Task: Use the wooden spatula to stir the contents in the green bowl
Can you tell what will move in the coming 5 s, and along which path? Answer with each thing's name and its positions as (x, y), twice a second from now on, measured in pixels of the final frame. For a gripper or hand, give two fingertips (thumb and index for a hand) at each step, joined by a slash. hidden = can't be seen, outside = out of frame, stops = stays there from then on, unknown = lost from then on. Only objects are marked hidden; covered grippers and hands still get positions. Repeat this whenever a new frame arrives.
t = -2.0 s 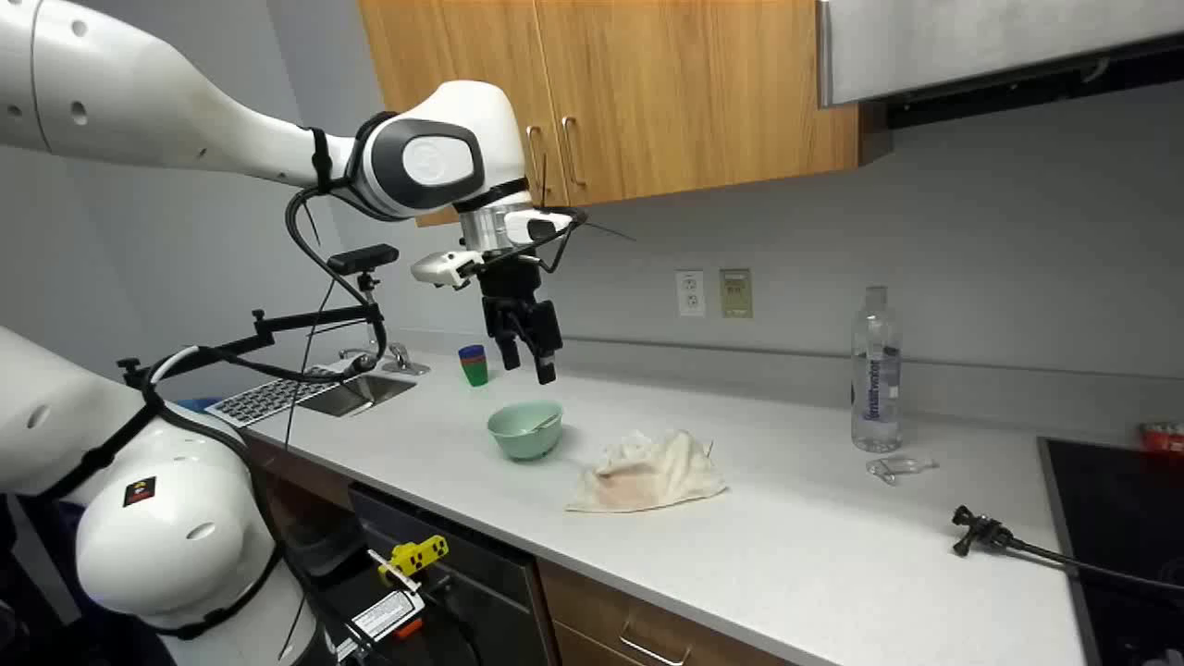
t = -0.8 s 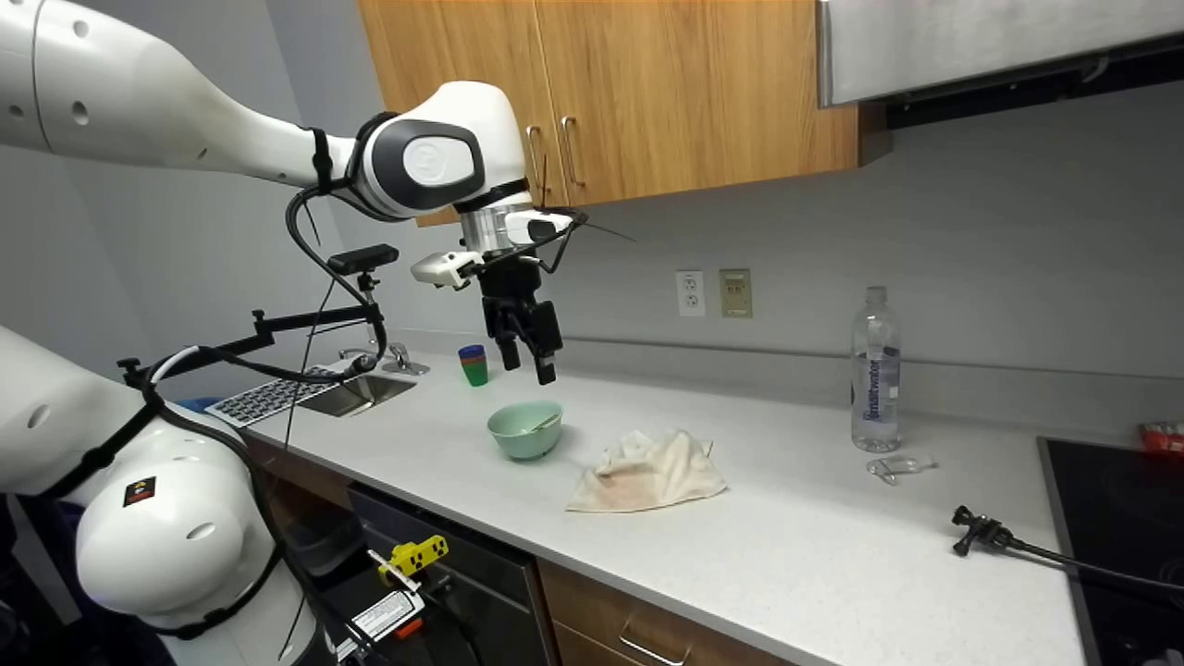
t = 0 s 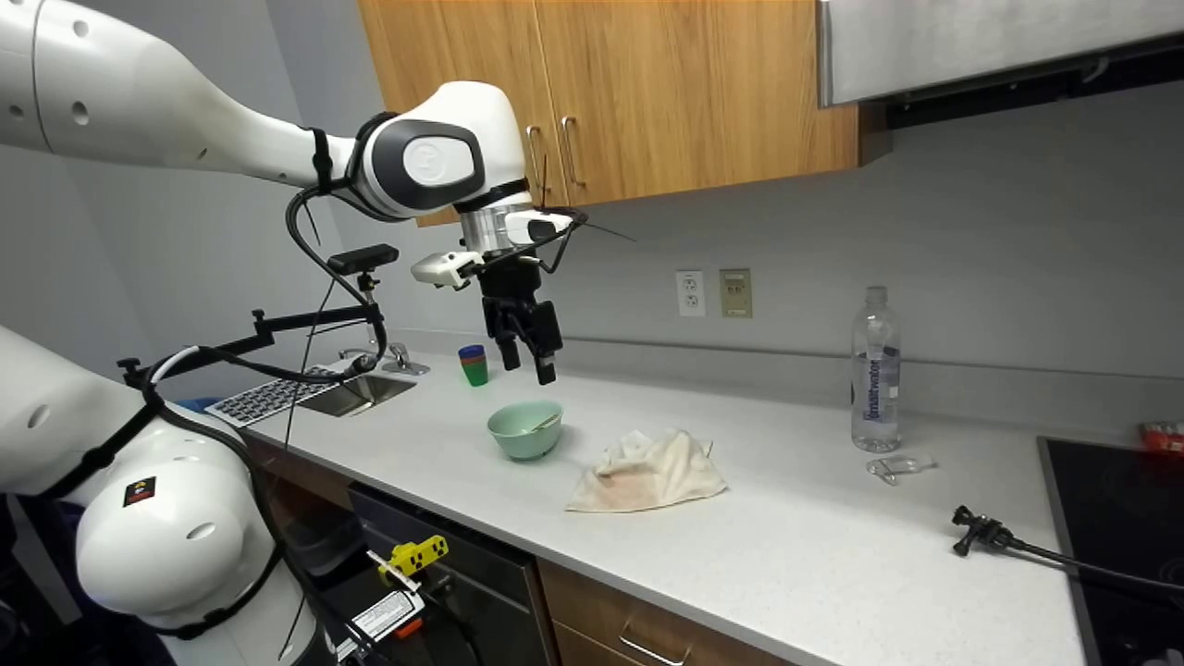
human hand: outside outside (54, 638)/(50, 655) (36, 647)/(38, 660) (32, 651)/(34, 662) (23, 652)/(24, 662) (23, 650)/(25, 663) (14, 653)/(16, 663) (9, 631)/(9, 649) outside (13, 498)/(15, 524)
gripper: (548, 382)/(516, 370) (548, 382)/(516, 370) (548, 382)/(516, 370) (548, 382)/(516, 370) (545, 383)/(511, 373) (555, 386)/(515, 380) (551, 391)/(503, 393) (545, 391)/(495, 396) (556, 404)/(501, 406) stops

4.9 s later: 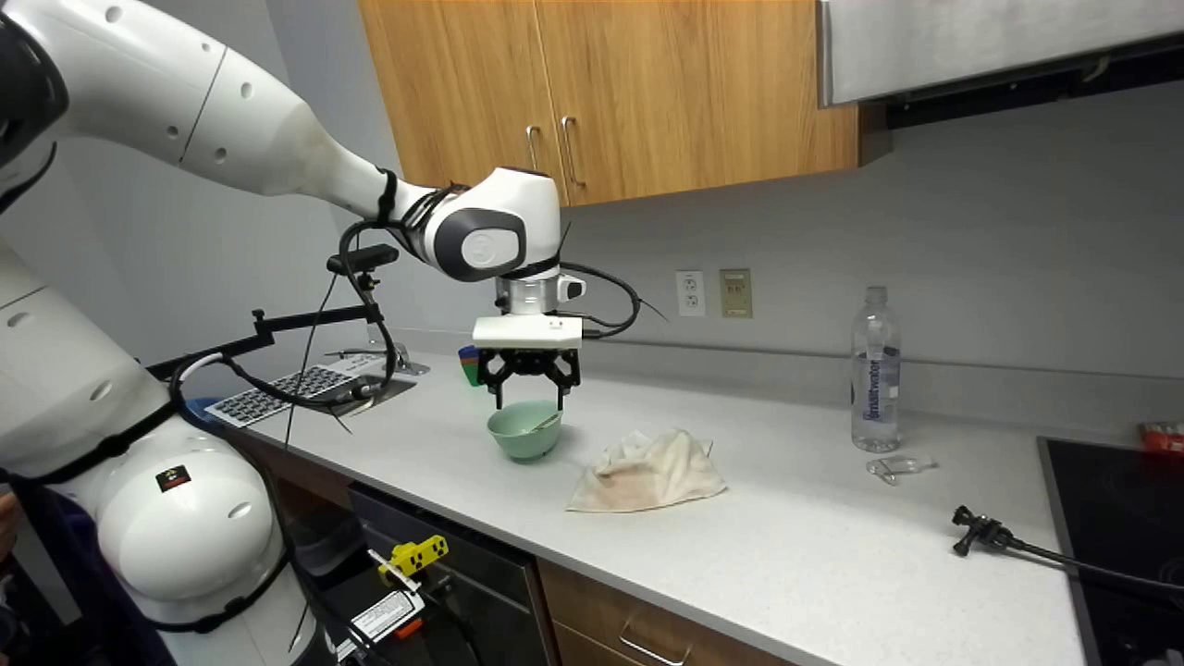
human hand: (13, 498)/(15, 524) outside (65, 481)/(74, 496) (63, 466)/(76, 486) (58, 467)/(70, 485) (65, 475)/(77, 494) (74, 480)/(85, 502) (76, 481)/(85, 503) (76, 480)/(85, 501) (71, 466)/(81, 484) (61, 437)/(73, 456)
gripper: (559, 408)/(503, 408) (564, 395)/(511, 403) (564, 382)/(517, 397) (548, 387)/(505, 402) (548, 391)/(506, 407) (549, 393)/(506, 409) (559, 401)/(518, 419) (560, 415)/(523, 430) (552, 421)/(537, 427) (551, 421)/(543, 425) (569, 411)/(562, 415)

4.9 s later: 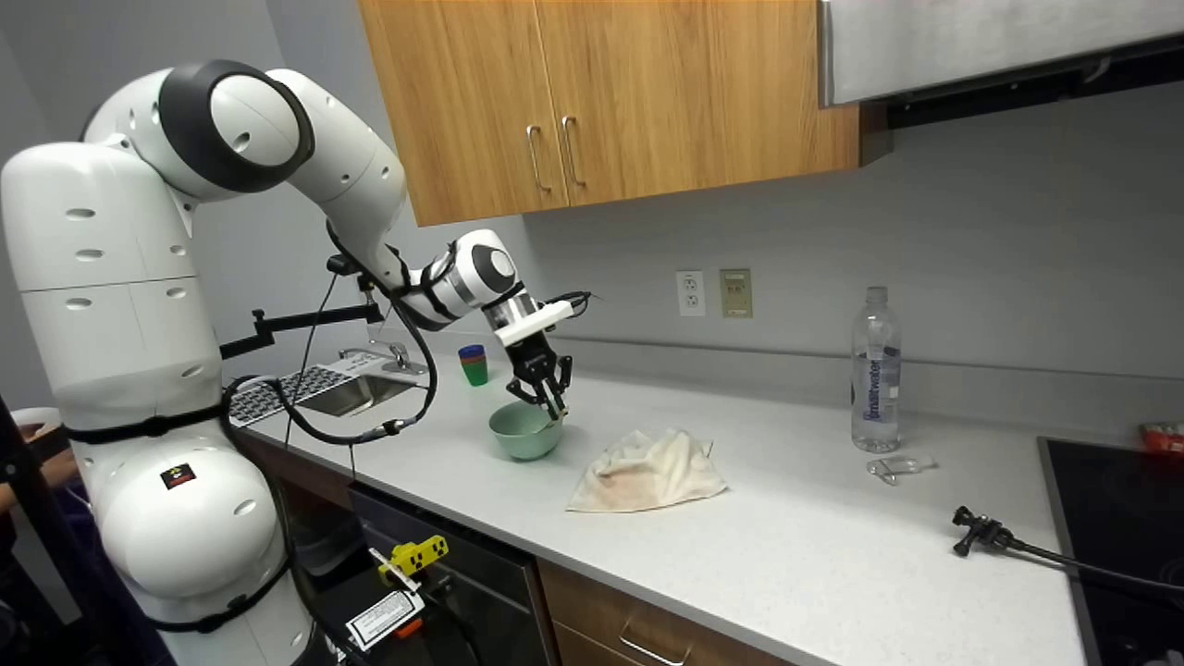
wooden spatula: (548, 427) (557, 424) (554, 421) (558, 416) (558, 375) (557, 358) (549, 363) (538, 372) (528, 383) (522, 397) (524, 401)
human hand: (65, 450)/(76, 468) (49, 403)/(64, 422) (46, 386)/(61, 406) (41, 378)/(57, 400) (23, 394)/(40, 414) (26, 418)/(41, 433) (36, 434)/(51, 447) (46, 446)/(61, 460) (51, 450)/(66, 466) (41, 432)/(56, 451) (35, 422)/(50, 437)
gripper: (564, 414)/(557, 418) (577, 405)/(570, 410) (571, 407)/(565, 412) (575, 408)/(569, 412) (572, 347)/(566, 352) (577, 337)/(571, 342) (566, 350)/(559, 354) (545, 369)/(538, 372) (546, 377)/(539, 381) (538, 397)/(531, 400) (542, 399)/(535, 402)

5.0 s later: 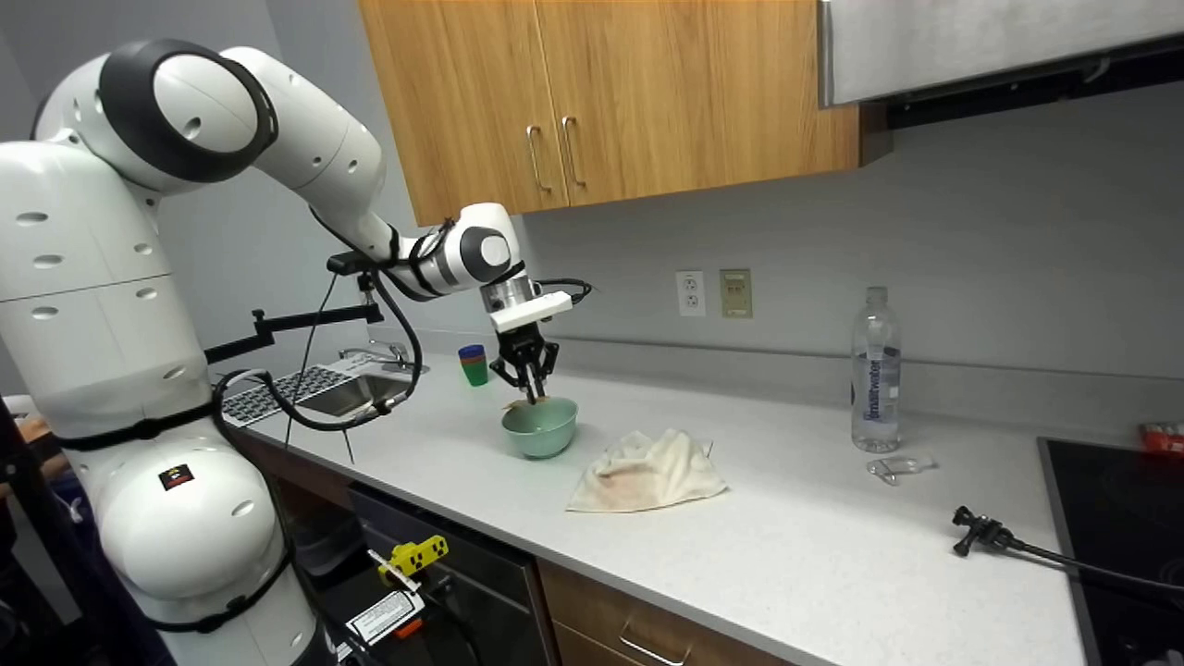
wooden spatula: (524, 401) (530, 401) (529, 401) (527, 403) (527, 403) (527, 403) (527, 403) (531, 402) (540, 401) (550, 406) (556, 410)
human hand: (35, 422)/(50, 437) (32, 415)/(47, 431) (24, 401)/(41, 420) (19, 388)/(36, 411) outside outside outside outside outside outside outside
gripper: (542, 399)/(535, 402) (548, 397)/(541, 400) (547, 398)/(539, 401) (546, 399)/(538, 402) (546, 399)/(538, 402) (544, 399)/(537, 402) (544, 399)/(537, 402) (546, 399)/(539, 403) (561, 389)/(553, 393) (567, 394)/(560, 398) (580, 399)/(573, 403)

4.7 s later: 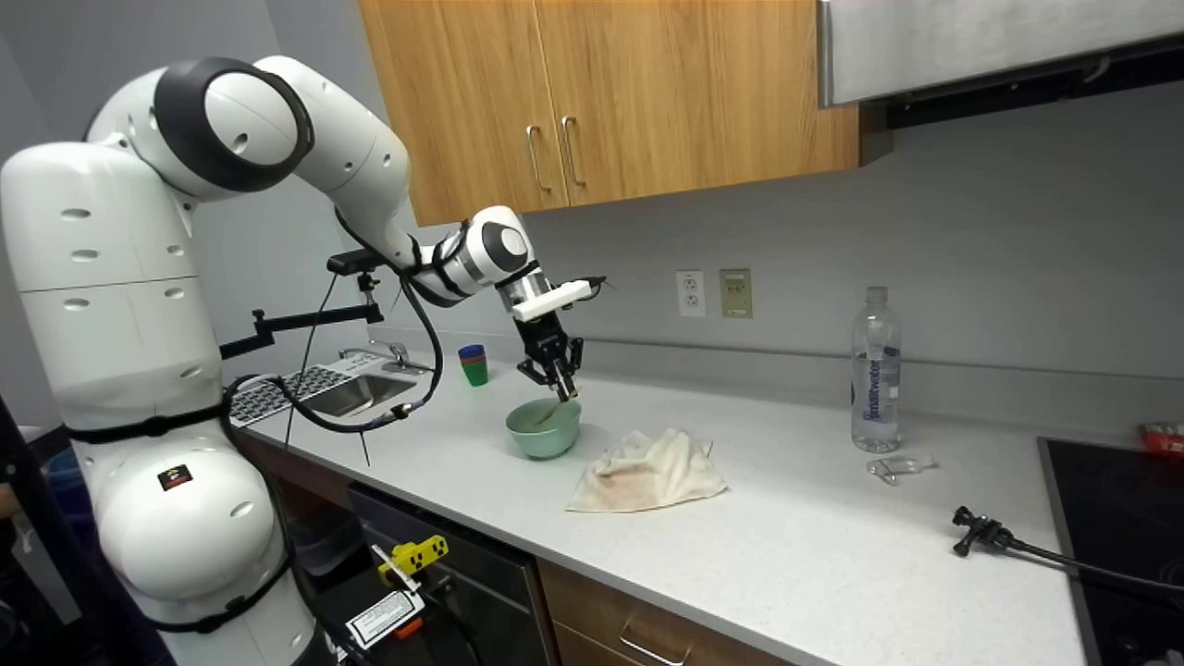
wooden spatula: (555, 409) (557, 410) (559, 412) (558, 411) (563, 404) (579, 397) stops
gripper: (574, 396)/(567, 400) (583, 401)/(576, 404) (585, 397)/(578, 401) (576, 393)/(570, 396) (583, 390)/(577, 393) (599, 381)/(593, 385) (593, 382)/(588, 386) (582, 383)/(576, 386) (591, 374)/(585, 378) stops

